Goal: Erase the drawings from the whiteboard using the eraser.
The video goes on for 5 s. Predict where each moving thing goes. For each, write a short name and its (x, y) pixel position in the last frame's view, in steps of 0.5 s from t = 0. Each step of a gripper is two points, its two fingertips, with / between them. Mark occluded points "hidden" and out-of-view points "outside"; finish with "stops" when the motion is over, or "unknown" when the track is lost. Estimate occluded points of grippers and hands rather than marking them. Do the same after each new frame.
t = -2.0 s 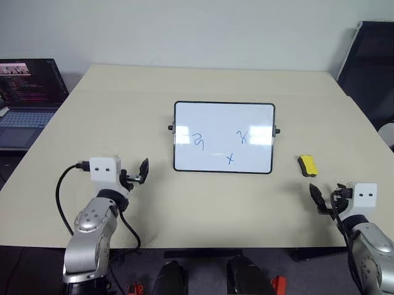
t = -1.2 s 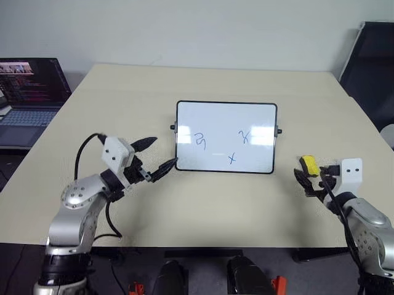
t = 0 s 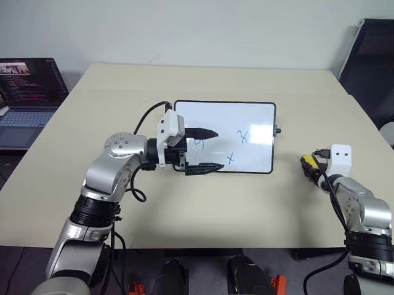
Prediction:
yellow and black eraser: (310, 165) (301, 163) (277, 154) (255, 144) (256, 135) (259, 133) (250, 148) (251, 154) (253, 165) (250, 164) (240, 154)
left gripper: (219, 135)/(225, 166) (198, 142)/(210, 167) (190, 143)/(204, 165) (189, 143)/(202, 164) (195, 141)/(207, 163) (199, 141)/(210, 163) (194, 144)/(206, 165) (184, 149)/(199, 169) (172, 154)/(188, 173) (167, 161)/(184, 180) (173, 162)/(187, 182)
right gripper: (300, 159)/(316, 157) (289, 158)/(307, 156) (265, 151)/(281, 149) (243, 142)/(257, 137) (245, 134)/(258, 128) (248, 133)/(261, 126) (240, 149)/(251, 140) (240, 155)/(252, 146) (242, 165)/(254, 157) (238, 165)/(251, 157) (233, 157)/(240, 146)

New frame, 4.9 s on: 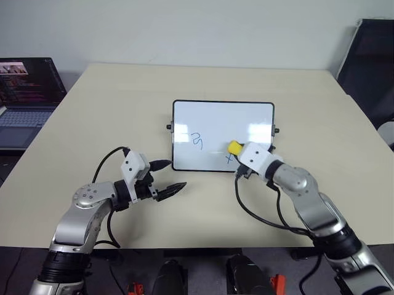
yellow and black eraser: (241, 152) (239, 163) (243, 156) (246, 150) (243, 154) (241, 158) (240, 159) (236, 158) (222, 149) (204, 126) (207, 125)
left gripper: (172, 162)/(187, 183) (174, 161)/(188, 182) (175, 161)/(189, 182) (176, 161)/(190, 183) (177, 161)/(191, 183) (177, 161)/(190, 182) (158, 154)/(176, 170) (152, 147)/(172, 162) (149, 144)/(171, 159) (151, 152)/(170, 169) (154, 155)/(172, 172)
right gripper: (233, 154)/(241, 144) (233, 168)/(235, 156) (235, 161)/(239, 149) (238, 155)/(243, 143) (235, 158)/(238, 146) (234, 163)/(238, 150) (228, 159)/(241, 150) (222, 157)/(238, 150) (207, 149)/(223, 142) (196, 130)/(205, 119) (200, 130)/(206, 117)

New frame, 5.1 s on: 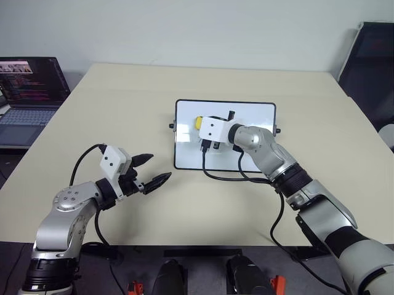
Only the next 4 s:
yellow and black eraser: (207, 125) (209, 145) (212, 134) (232, 131) (288, 137) (314, 168) (308, 166) stops
left gripper: (154, 155)/(172, 173) (157, 154)/(175, 172) (158, 155)/(175, 173) (172, 153)/(186, 173) (213, 145)/(221, 173) (254, 157)/(254, 188) (255, 158)/(254, 188) (205, 143)/(219, 165) (136, 150)/(163, 155)
right gripper: (200, 130)/(206, 117) (203, 151)/(205, 138) (205, 140)/(208, 127) (224, 134)/(230, 124) (277, 132)/(295, 134) (303, 161)/(320, 158) (294, 158)/(318, 157) (282, 156)/(311, 152) (287, 175)/(316, 174)

